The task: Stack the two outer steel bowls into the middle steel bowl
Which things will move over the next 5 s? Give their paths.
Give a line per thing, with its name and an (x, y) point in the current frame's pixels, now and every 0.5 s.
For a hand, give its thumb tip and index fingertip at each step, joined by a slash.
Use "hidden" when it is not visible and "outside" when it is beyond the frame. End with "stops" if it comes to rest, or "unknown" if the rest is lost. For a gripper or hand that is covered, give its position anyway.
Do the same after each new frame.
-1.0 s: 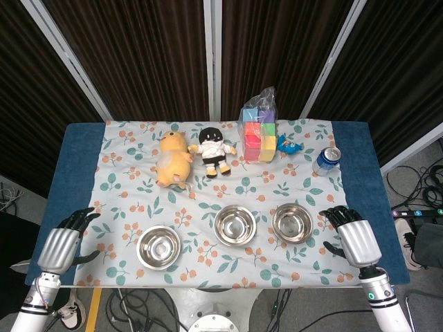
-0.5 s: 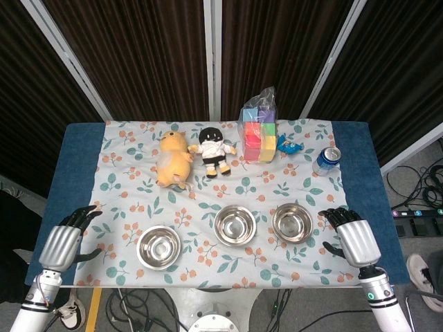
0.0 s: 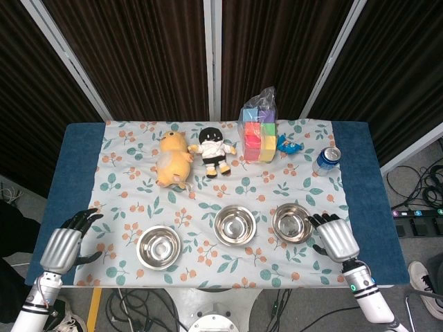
steel bowl: (292, 223) (292, 223) (290, 222) (291, 220) (290, 216) (262, 216) (235, 223) stops
left robot hand: (102, 252)/(104, 215) (100, 253)/(102, 216) (99, 254)/(100, 216) (98, 254)/(99, 216) (98, 254)/(99, 216) (95, 252)/(95, 214) (91, 253)/(91, 216) (93, 254)/(93, 217) (116, 269)/(129, 235) (137, 277)/(156, 250) (146, 272)/(163, 252)
right robot hand: (313, 246)/(307, 218) (302, 245)/(294, 221) (294, 241)/(285, 223) (288, 238)/(281, 224) (287, 235)/(279, 221) (258, 236)/(249, 220) (240, 242)/(232, 228) (239, 238)/(231, 221) (263, 223)/(250, 196) (280, 214)/(267, 183) (287, 211)/(276, 180)

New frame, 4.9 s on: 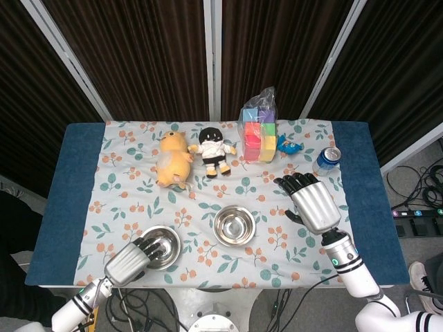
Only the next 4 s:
steel bowl: (159, 247) (159, 247) (160, 247) (167, 249) (175, 245) (204, 230) (231, 229) (234, 224) (234, 225)
left robot hand: (145, 273)/(163, 252) (150, 268)/(165, 252) (153, 269)/(168, 254) (157, 269)/(171, 259) (165, 265)/(180, 255) (196, 250)/(210, 241) (224, 248)/(238, 238) (218, 242)/(232, 227) (181, 223)/(195, 204)
right robot hand: (285, 212)/(274, 181) (292, 210)/(282, 178) (296, 207)/(287, 176) (299, 207)/(291, 175) (302, 204)/(294, 171) (310, 196)/(305, 161) (328, 190)/(329, 153) (331, 192)/(331, 156) (325, 205)/(321, 170)

